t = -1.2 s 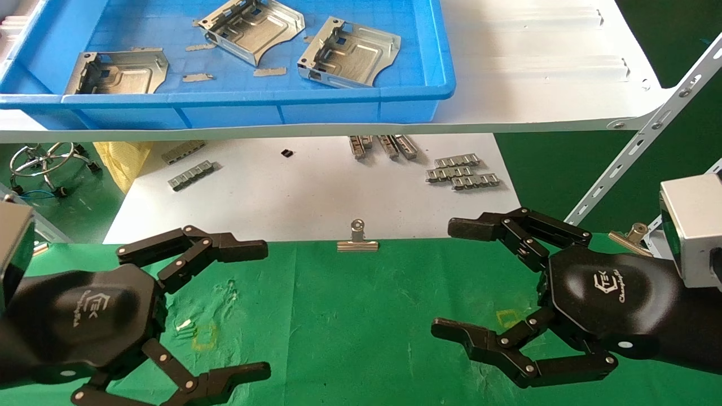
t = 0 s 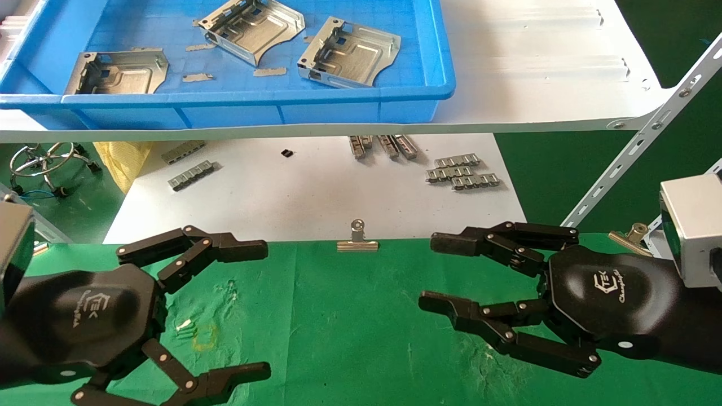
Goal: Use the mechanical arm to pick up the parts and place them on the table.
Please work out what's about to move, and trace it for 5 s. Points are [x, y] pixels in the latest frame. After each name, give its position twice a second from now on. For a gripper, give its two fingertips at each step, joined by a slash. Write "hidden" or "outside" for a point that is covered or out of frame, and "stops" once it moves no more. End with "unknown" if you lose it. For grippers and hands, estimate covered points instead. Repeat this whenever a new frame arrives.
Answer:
stamped metal bracket: [254, 27] [254, 27] [254, 27] [254, 27] [254, 27] [254, 28] [253, 24] [246, 16] [255, 97] [223, 263] [213, 303]
robot's left gripper: [266, 355]/[264, 255] [263, 328]/[258, 231] [257, 99]/[227, 36] [255, 1]/outside [252, 22]/outside [252, 16]/outside outside outside [244, 37]/[241, 26] [229, 213]/[228, 202] [211, 281]/[211, 272]
robot's right gripper: [428, 301]/[435, 236] [423, 278]/[426, 253] [423, 268]/[424, 263] [423, 268]/[424, 263] [423, 269]/[424, 262] [423, 282]/[427, 251] [430, 306]/[438, 233] [438, 321]/[447, 225] stops

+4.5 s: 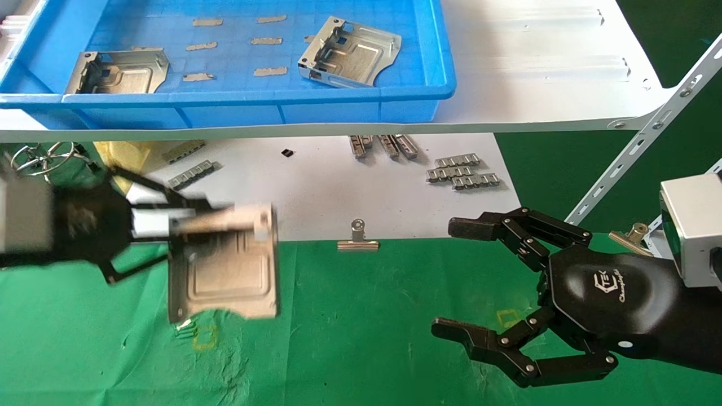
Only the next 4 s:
stamped metal bracket: [223, 263] [213, 303] [205, 336] stops
robot's left gripper: [229, 213]/[228, 202] [211, 281]/[211, 272] [208, 304]/[208, 295] [204, 298]/[203, 280] [201, 315]/[193, 279] [212, 312]/[201, 262] [232, 300]/[220, 244] [248, 300]/[237, 234] [261, 328]/[255, 243]

